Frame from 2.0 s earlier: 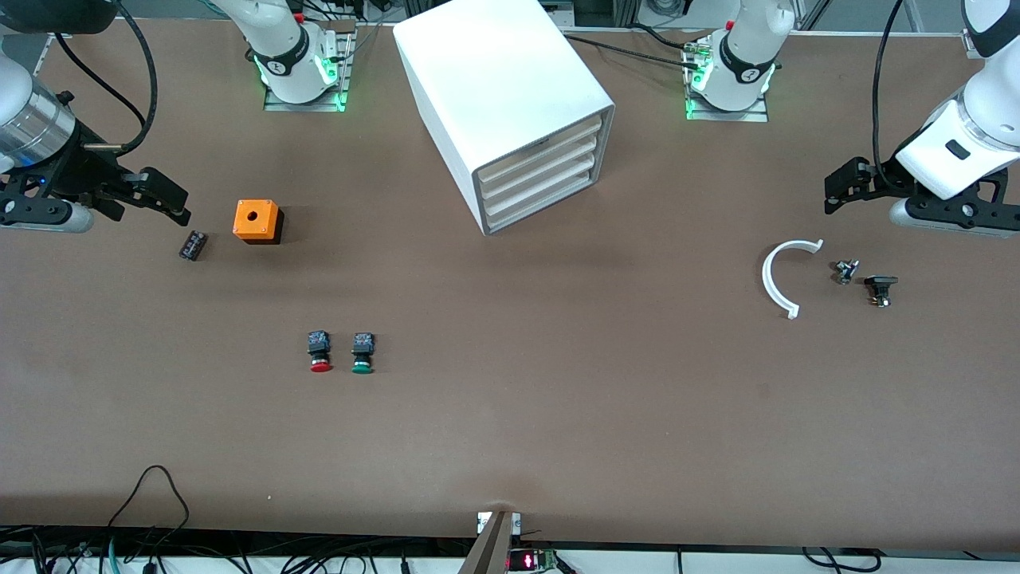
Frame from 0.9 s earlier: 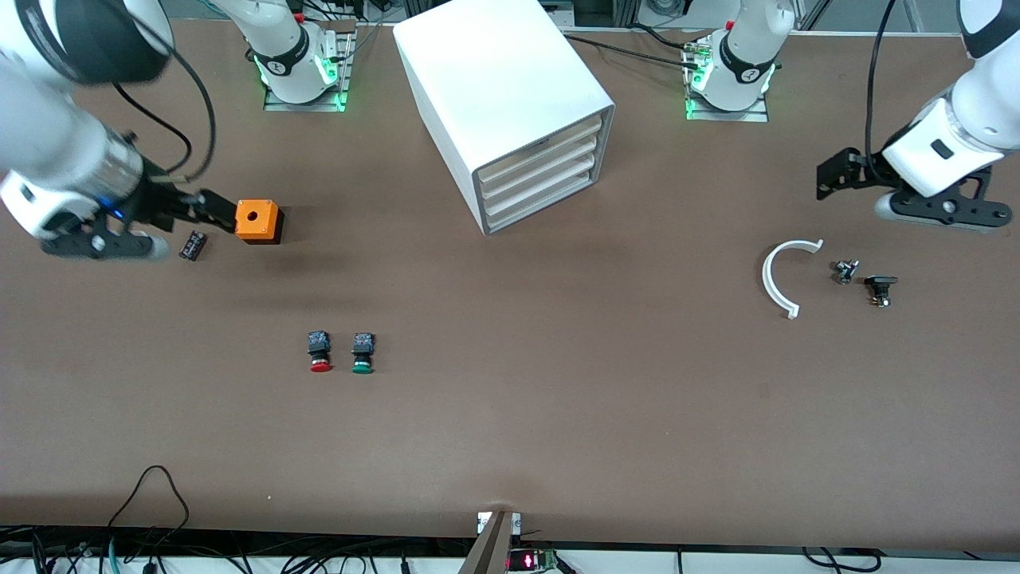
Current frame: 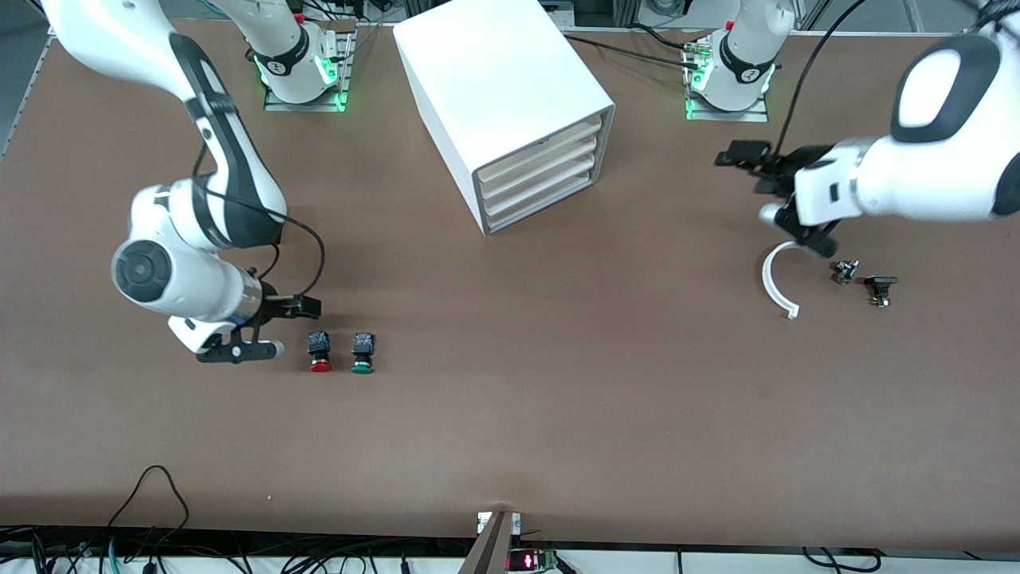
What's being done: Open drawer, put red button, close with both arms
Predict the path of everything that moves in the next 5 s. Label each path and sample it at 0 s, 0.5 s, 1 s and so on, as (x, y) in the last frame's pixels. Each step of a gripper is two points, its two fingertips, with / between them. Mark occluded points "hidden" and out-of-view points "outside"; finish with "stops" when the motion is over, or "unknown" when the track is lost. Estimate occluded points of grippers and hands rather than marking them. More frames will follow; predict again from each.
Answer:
red push button: (319, 351) (319, 351) (319, 351) (319, 351) (318, 354) (310, 358) (325, 348) (312, 317) (383, 286) (457, 257) (525, 238)
white drawer: (518, 129) (518, 129) (518, 129) (518, 129) (518, 129) (518, 129) (518, 130) (526, 147) (546, 178) (562, 202) (564, 204)
robot's left gripper: (719, 159)/(755, 185) (647, 191)/(664, 219) (603, 179)/(610, 205) (575, 168)/(578, 185) (562, 155)/(564, 168) (558, 149)/(560, 160) (557, 153)/(558, 156) (569, 175)/(569, 178) (596, 213)/(596, 215) (608, 231)/(608, 234) (634, 233)/(640, 249)
robot's right gripper: (268, 316)/(313, 314) (285, 334)/(327, 331) (293, 337)/(334, 334) (301, 337)/(331, 334) (308, 338)/(326, 337) (298, 341)/(317, 340) (318, 325)/(338, 328) (309, 284)/(330, 291) (374, 239)/(394, 251) (471, 229)/(486, 245) (543, 213)/(554, 231)

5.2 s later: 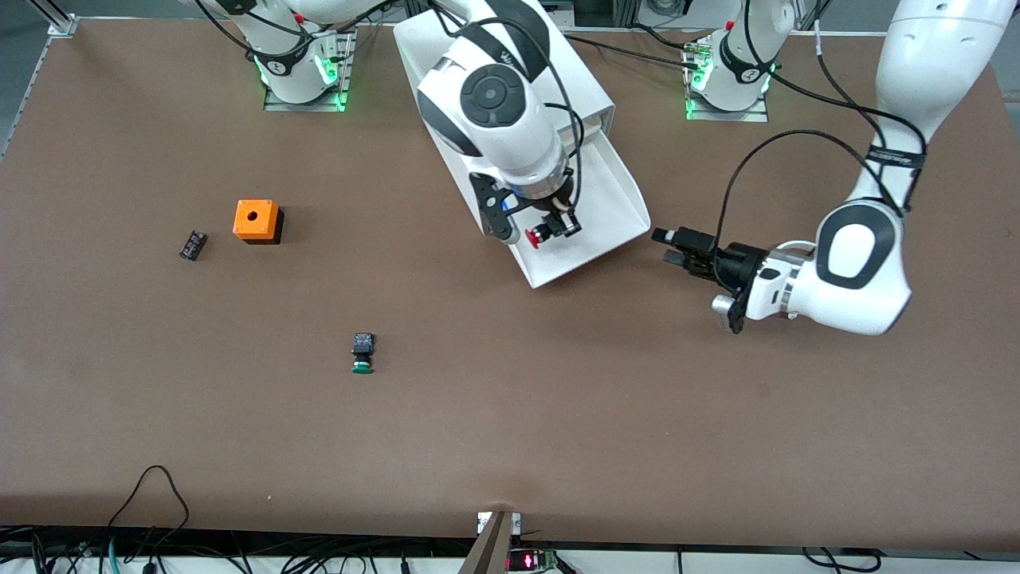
red push button: (545, 231) (566, 233) (574, 239) (575, 241) (575, 241) (575, 241) (575, 241) (574, 240) (559, 219) (546, 198) (536, 179)
white drawer: (564, 204) (564, 204) (564, 204) (564, 204) (564, 204) (564, 204) (564, 204) (563, 204) (549, 182) (536, 161) (526, 142)
robot's left gripper: (653, 234)/(663, 253) (687, 239)/(717, 253) (720, 243)/(769, 257) (747, 260)/(803, 275) (730, 288)/(786, 286) (649, 307)/(696, 294) (602, 292)/(644, 276) (585, 273)/(627, 259) (566, 253)/(607, 239) (544, 219)/(585, 205) (534, 201)/(574, 187)
robot's right gripper: (563, 208)/(573, 225) (588, 211)/(596, 228) (588, 221)/(595, 239) (567, 223)/(581, 265) (478, 244)/(512, 281) (368, 273)/(418, 294) (276, 285)/(331, 296) (212, 290)/(269, 296) (163, 261)/(223, 264) (116, 218)/(181, 222) (100, 176)/(165, 181)

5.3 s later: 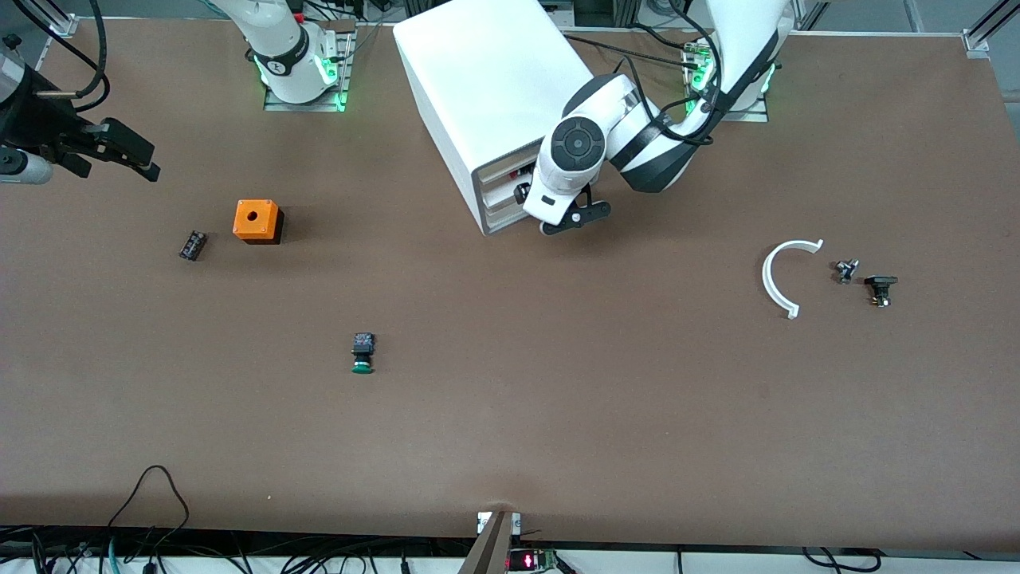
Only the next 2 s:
robot's left gripper: (530, 195)/(570, 181) (529, 193)/(569, 178) (551, 208)/(594, 192) (630, 227)/(681, 219) (742, 236)/(800, 242)

